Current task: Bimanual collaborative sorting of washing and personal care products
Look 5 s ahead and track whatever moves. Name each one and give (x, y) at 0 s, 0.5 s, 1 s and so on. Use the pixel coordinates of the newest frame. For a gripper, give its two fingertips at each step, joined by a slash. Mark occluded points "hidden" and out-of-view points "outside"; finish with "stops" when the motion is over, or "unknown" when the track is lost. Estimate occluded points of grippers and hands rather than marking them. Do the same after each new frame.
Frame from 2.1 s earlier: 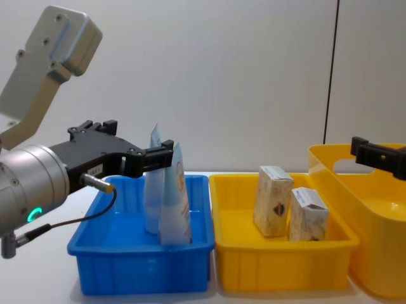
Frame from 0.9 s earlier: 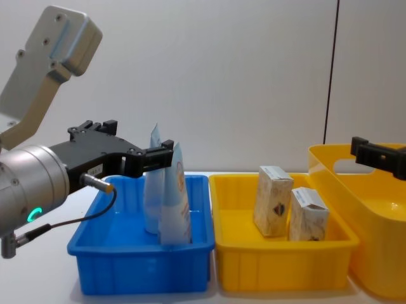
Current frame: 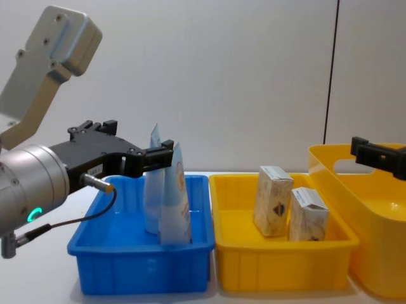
right gripper: (356, 146)/(405, 144) (356, 146)/(405, 144) (356, 146)/(405, 144) (356, 146)/(405, 144) (355, 150)/(405, 149) (345, 162)/(393, 162) (314, 180)/(356, 175) (291, 195)/(334, 188) (283, 206)/(327, 201) (277, 214)/(324, 211) (274, 219)/(326, 216)

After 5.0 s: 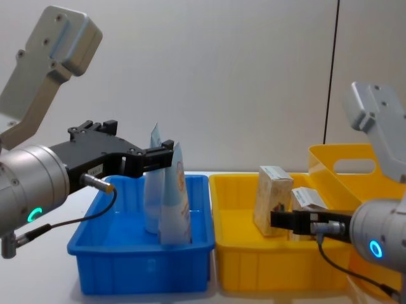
white patterned carton: (308, 224) (308, 224) (308, 224) (305, 224) (300, 222) (299, 221) (297, 215) (284, 187) (295, 114) (306, 40) (366, 51)
right gripper: (274, 219)/(326, 216) (273, 218)/(326, 215) (272, 216)/(327, 214) (276, 215)/(321, 212) (285, 214)/(310, 211) (285, 213)/(308, 210) (284, 205)/(307, 202) (278, 170)/(300, 167) (295, 91)/(317, 91) (313, 13)/(333, 15) (371, 23)/(379, 25)

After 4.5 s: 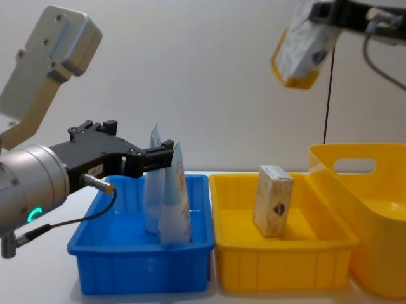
white patterned carton: (306, 40) (366, 51) (404, 72) (405, 100) (405, 116) (405, 131) (394, 184) hidden hidden hidden hidden
left gripper: (112, 127)/(169, 150) (112, 127)/(169, 150) (112, 127)/(169, 150) (112, 127)/(169, 150) (112, 127)/(169, 150) (112, 127)/(169, 150) (112, 127)/(169, 150) (112, 125)/(169, 148) (117, 118)/(175, 140) (131, 131)/(187, 152) (143, 144)/(197, 165)
right gripper: (313, 13)/(333, 15) (371, 23)/(379, 25) (405, 44)/(405, 46) (405, 76)/(405, 77) (405, 94)/(405, 95) (405, 110)/(405, 111) (400, 117)/(405, 118) (391, 118)/(405, 119) stops

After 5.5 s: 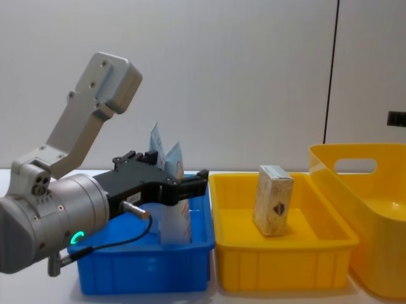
blue and white tube: (174, 205) (174, 205) (176, 205) (177, 205) (176, 195) (179, 147) (188, 86) (201, 54) (211, 47) (222, 49) (232, 54)
left gripper: (153, 158)/(204, 179) (159, 161)/(200, 179) (171, 168)/(189, 176) (177, 169)/(184, 172) (178, 158)/(184, 160) (179, 106)/(185, 108) (185, 41)/(191, 42) (196, 6)/(202, 6) (206, 1)/(212, 1) (216, 1)/(223, 1) (227, 6)/(234, 6)
right gripper: (391, 118)/(405, 120) (391, 118)/(405, 120) (391, 118)/(405, 120) (391, 118)/(405, 120) (391, 118)/(405, 120) (391, 118)/(405, 120) (379, 109)/(405, 109) (353, 95)/(395, 94) (325, 95)/(371, 90) (303, 103)/(349, 92) (275, 112)/(321, 92)

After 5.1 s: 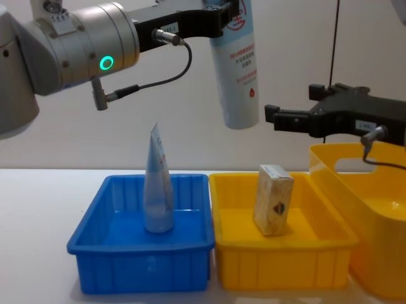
blue and white tube: (234, 56) (239, 58) (244, 62) (247, 69) (250, 74) (252, 75) (251, 75) (251, 75) (289, 66) (328, 58) (363, 54)
left gripper: (230, 7)/(236, 7) (236, 8)/(242, 8) (241, 11)/(247, 12) (244, 18)/(251, 18) (249, 22)/(255, 23) (250, 23)/(258, 24) (248, 22)/(260, 24) (246, 22)/(263, 24) (240, 20)/(269, 25) (233, 18)/(275, 27) (228, 16)/(280, 28)
right gripper: (270, 114)/(315, 92) (256, 121)/(302, 98) (245, 124)/(290, 100) (235, 123)/(281, 98) (227, 121)/(273, 98) (224, 119)/(267, 99) (226, 117)/(261, 101) (228, 115)/(255, 103) (269, 105)/(295, 95) (309, 95)/(336, 86) (346, 90)/(371, 81)

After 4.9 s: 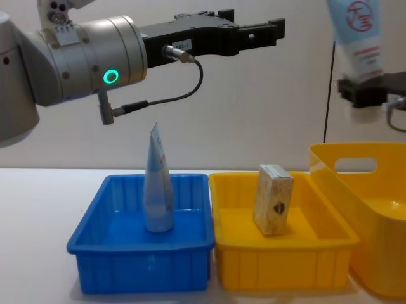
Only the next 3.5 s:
blue and white tube: (359, 51) (378, 69) (397, 86) (403, 98) (405, 102) (403, 117) (394, 177) (398, 176)
right gripper: (342, 87)/(368, 79) (364, 100)/(385, 91) (386, 113)/(403, 102) (395, 125)/(405, 114) (401, 131)/(405, 119) (396, 135)/(405, 125) (390, 137)/(405, 127) (391, 137)/(405, 127)

